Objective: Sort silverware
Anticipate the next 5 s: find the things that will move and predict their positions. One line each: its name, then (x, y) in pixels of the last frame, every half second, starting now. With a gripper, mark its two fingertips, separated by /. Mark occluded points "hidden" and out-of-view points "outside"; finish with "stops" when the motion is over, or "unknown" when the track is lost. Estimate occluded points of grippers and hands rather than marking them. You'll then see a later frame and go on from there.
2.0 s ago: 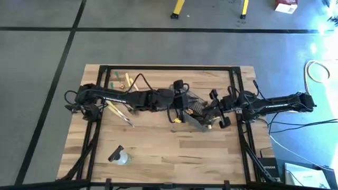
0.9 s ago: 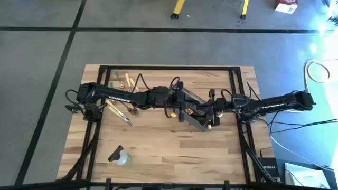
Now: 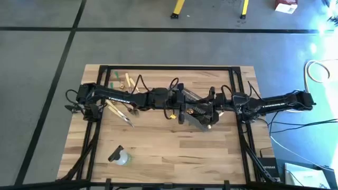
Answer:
left gripper: (196, 103)/(196, 106) (196, 103)/(196, 106) (196, 103)/(196, 106) (196, 103)/(196, 106) (194, 101)/(194, 106) (184, 97)/(184, 100) (155, 98)/(153, 102) (132, 104)/(126, 108) (127, 108)/(119, 113) (125, 112)/(117, 118) (123, 114)/(118, 119)
right gripper: (192, 105)/(193, 110) (191, 105)/(192, 109) (193, 105)/(194, 108) (200, 105)/(200, 108) (202, 106)/(203, 109) (211, 101)/(212, 105) (212, 100)/(213, 105) (208, 102)/(208, 107) (205, 104)/(205, 109) stops

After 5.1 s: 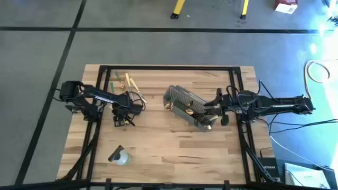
cream-handled knife: (121, 116) (129, 121) (130, 121) hidden hidden hidden hidden (170, 118) (170, 114) (170, 110) (172, 108)
left gripper: (123, 114)/(118, 119) (128, 118)/(125, 121) (129, 119)/(126, 122) (130, 120)/(128, 122) (131, 120)/(129, 123) (133, 121)/(130, 123) (147, 117)/(146, 119) (162, 113)/(162, 116) (168, 108)/(170, 112) (170, 105)/(171, 109) (170, 105)/(172, 108)
right gripper: (203, 105)/(204, 110) (204, 107)/(204, 112) (204, 107)/(204, 112) (204, 107)/(204, 112) (204, 106)/(204, 112) (204, 106)/(204, 112) (199, 106)/(200, 111) (194, 106)/(196, 111) (182, 97)/(185, 103) (170, 90)/(173, 97) (167, 94)/(170, 100)

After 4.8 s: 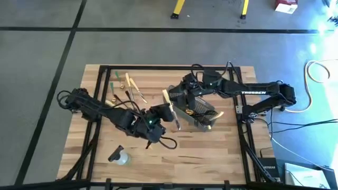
cream-handled knife: (171, 109) (173, 106) (176, 109) (185, 110) (197, 110) (209, 109) (206, 114) (203, 118) stops
left gripper: (170, 105)/(172, 108) (171, 104)/(173, 107) (170, 102)/(175, 111) (169, 102)/(176, 112) (167, 102)/(175, 112) (165, 103)/(175, 111) (156, 92)/(165, 97) (146, 82)/(156, 82) (142, 82)/(140, 88) (143, 86)/(133, 93) (144, 90)/(132, 96)
right gripper: (167, 92)/(171, 100) (167, 97)/(170, 100) (172, 97)/(173, 100) (181, 98)/(183, 101) (195, 99)/(196, 102) (209, 100)/(209, 103) (209, 108)/(211, 112) (210, 117)/(213, 121) (214, 121)/(215, 126) (215, 124)/(217, 130) (215, 126)/(216, 133)

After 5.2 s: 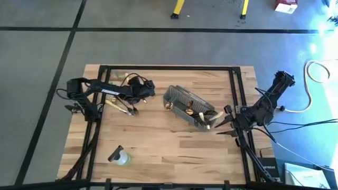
left gripper: (145, 92)/(133, 98) (145, 93)/(133, 99) (144, 93)/(133, 99) (144, 93)/(133, 98) (143, 93)/(133, 97) (139, 94)/(134, 96) (138, 95)/(135, 96) (137, 95)/(135, 96) (138, 96)/(135, 97) stops

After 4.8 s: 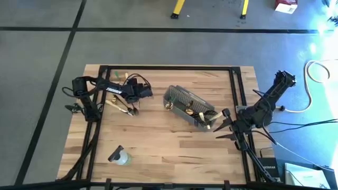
cream-handled knife: (137, 94) (138, 94) (138, 94) (139, 93) (142, 89) (153, 92) (168, 100) (183, 108) (187, 109) stops
left gripper: (139, 97)/(136, 98) (139, 97)/(137, 98) (140, 97)/(137, 98) (141, 96)/(138, 96) (144, 92)/(140, 93) (153, 95)/(151, 96) (167, 102)/(166, 103) (181, 108)/(182, 111) (185, 109)/(186, 112) stops
right gripper: (213, 131)/(215, 138) (213, 131)/(215, 138) (213, 131)/(215, 138) (213, 130)/(215, 136) (214, 120)/(215, 127) (210, 112)/(211, 121) (205, 106)/(206, 117) (199, 100)/(201, 113) (192, 100)/(195, 113) (187, 103)/(190, 113) (185, 105)/(188, 113)

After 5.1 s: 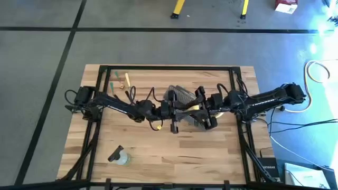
cream-handled knife: hidden hidden (203, 119) (203, 119) (203, 119) (203, 119) (203, 119) (203, 118) (205, 122) (207, 125) (207, 125)
cream-handled knife: (188, 110) (188, 111) (188, 110) (188, 110) (195, 110) (218, 101) (222, 108) (213, 112) (211, 117) (211, 123) (211, 125)
left gripper: (186, 110)/(186, 112) (186, 111)/(186, 113) (186, 110)/(186, 113) (187, 108)/(188, 113) (190, 102)/(193, 115) (189, 106)/(192, 120) (190, 107)/(193, 121) (186, 99)/(191, 113) (178, 88)/(185, 101) (170, 81)/(176, 101) (159, 82)/(164, 101)
right gripper: (185, 106)/(187, 112) (186, 108)/(188, 112) (191, 107)/(192, 111) (191, 107)/(192, 111) (198, 107)/(199, 110) (217, 94)/(219, 99) (217, 102)/(219, 107) (209, 106)/(210, 111) (208, 112)/(210, 117) (207, 115)/(211, 122) (208, 112)/(212, 122)

